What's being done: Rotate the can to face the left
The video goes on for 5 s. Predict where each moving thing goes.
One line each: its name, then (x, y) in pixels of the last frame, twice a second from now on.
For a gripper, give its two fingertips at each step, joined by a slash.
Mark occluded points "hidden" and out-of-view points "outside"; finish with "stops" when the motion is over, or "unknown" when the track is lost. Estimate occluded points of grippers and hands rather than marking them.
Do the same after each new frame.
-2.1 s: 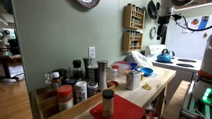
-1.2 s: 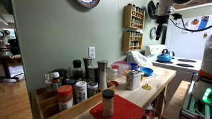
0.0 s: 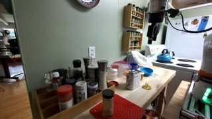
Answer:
gripper: (153, 41)/(149, 44) (152, 46)/(143, 49) (143, 55)/(130, 55) (140, 60)/(125, 59) (139, 60)/(125, 59) (139, 63)/(126, 61) (139, 69)/(127, 67) (140, 72)/(128, 70) (140, 74)/(128, 71) (140, 76)/(128, 73) (138, 77)/(129, 74)

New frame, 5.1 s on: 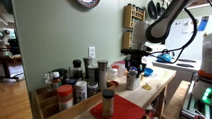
rectangular metal can: (133, 80) (133, 80) (133, 78) (132, 71) (132, 65) (134, 66) (135, 67) (135, 67) (135, 69) (133, 72) (131, 76)
gripper: (137, 78)/(129, 75) (137, 78)/(129, 75) (137, 76)/(129, 74) (136, 67)/(128, 65) (136, 62)/(128, 61) (138, 61)/(129, 60) (140, 62)/(130, 62) (139, 63)/(132, 63) (139, 63)/(131, 64) (136, 68)/(130, 69) (134, 71)/(129, 73)

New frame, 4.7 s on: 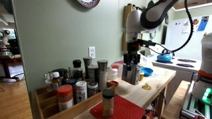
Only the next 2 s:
rectangular metal can: (131, 74) (131, 77) (132, 79) (133, 81) (133, 81)
gripper: (134, 69)/(129, 70) (134, 72)/(130, 74) (135, 73)/(131, 76) (136, 75)/(132, 78) (136, 72)/(129, 75)

